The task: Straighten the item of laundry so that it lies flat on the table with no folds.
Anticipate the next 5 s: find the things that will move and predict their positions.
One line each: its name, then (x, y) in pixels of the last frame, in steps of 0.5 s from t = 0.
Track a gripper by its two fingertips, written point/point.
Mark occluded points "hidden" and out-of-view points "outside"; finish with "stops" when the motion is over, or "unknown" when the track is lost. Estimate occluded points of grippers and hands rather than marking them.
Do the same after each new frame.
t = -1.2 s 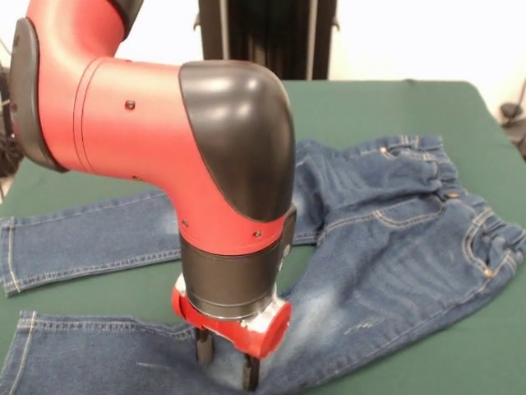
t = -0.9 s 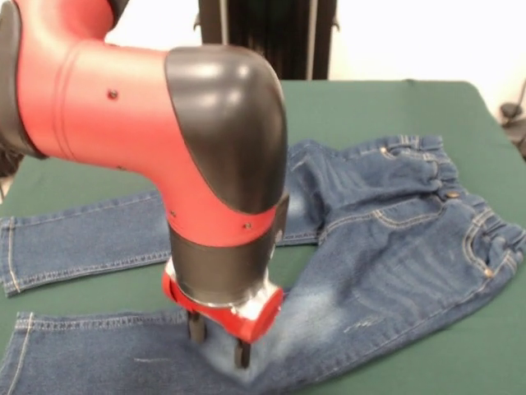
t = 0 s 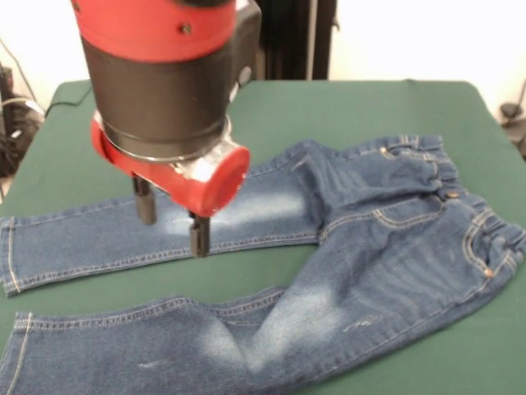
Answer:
robot gripper: (148, 222)/(200, 255) (104, 212)/(154, 245) (82, 191)/(127, 225) (74, 187)/(117, 220) (61, 197)/(103, 230) (58, 216)/(99, 247) (65, 233)/(105, 263) (68, 240)/(106, 268) (70, 248)/(107, 274) (74, 258)/(111, 282) (72, 263)/(108, 283)

